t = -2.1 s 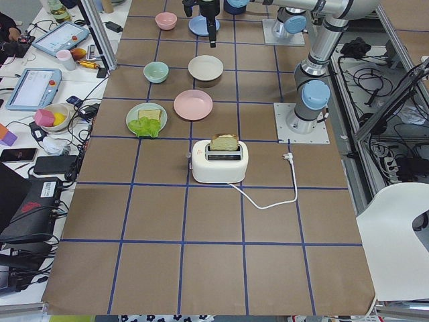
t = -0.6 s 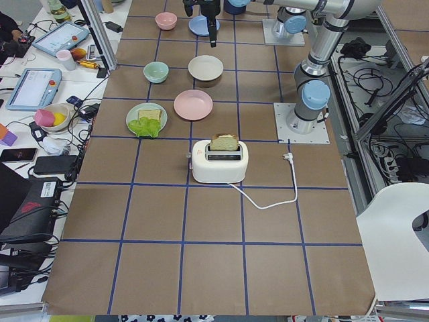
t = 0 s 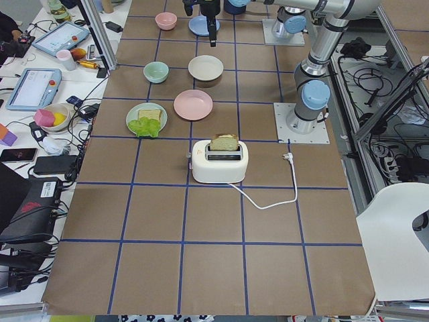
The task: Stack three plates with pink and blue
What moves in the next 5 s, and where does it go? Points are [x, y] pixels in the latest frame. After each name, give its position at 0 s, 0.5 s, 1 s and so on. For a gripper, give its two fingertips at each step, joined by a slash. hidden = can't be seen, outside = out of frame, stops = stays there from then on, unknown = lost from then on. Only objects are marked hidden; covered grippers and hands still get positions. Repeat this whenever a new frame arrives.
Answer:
pink plate: [193, 105] [193, 105] [193, 105] [193, 105] [193, 105] [193, 104] [192, 94] [192, 84] [196, 71] [201, 63] [203, 65]
robot's left gripper: [213, 47]/[212, 34] [212, 48]/[211, 34] [203, 61]/[203, 48] [194, 86]/[195, 74] [196, 97]/[197, 85] [196, 96]/[197, 89] [195, 92]/[195, 92] [194, 80]/[194, 79] [198, 52]/[198, 52] [202, 51]/[202, 51] [203, 53]/[203, 53]
robot's right gripper: outside outside [194, 0]/outside [198, 7]/outside [203, 17]/[205, 9] [205, 22]/[207, 15] [207, 23]/[208, 19] [206, 18]/[206, 17] [203, 12]/[203, 11] [201, 9]/[201, 8] [201, 9]/[201, 8]

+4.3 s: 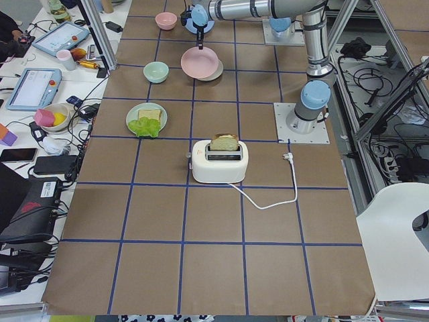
blue plate: [200, 23] [199, 22] [198, 20] [197, 20] [197, 22] [198, 34] [199, 45] [200, 55] [201, 58] [201, 61] [204, 64]
robot's left gripper: [201, 50]/[201, 50] [203, 53]/[203, 52] [204, 53]/[204, 53] [203, 52]/[203, 47] [198, 46]/[198, 36] [199, 45]/[200, 34] [206, 41]/[206, 29] [199, 45]/[199, 33] stops
robot's right gripper: [202, 9]/[202, 9] [201, 9]/[201, 8] [201, 8]/[201, 8] [201, 8]/[201, 8] [200, 11]/[200, 11] [200, 20]/[200, 20] [203, 33]/[203, 32] [208, 46]/[209, 45] [208, 51]/[209, 50] [207, 51]/[209, 50] [196, 39]/[201, 33]

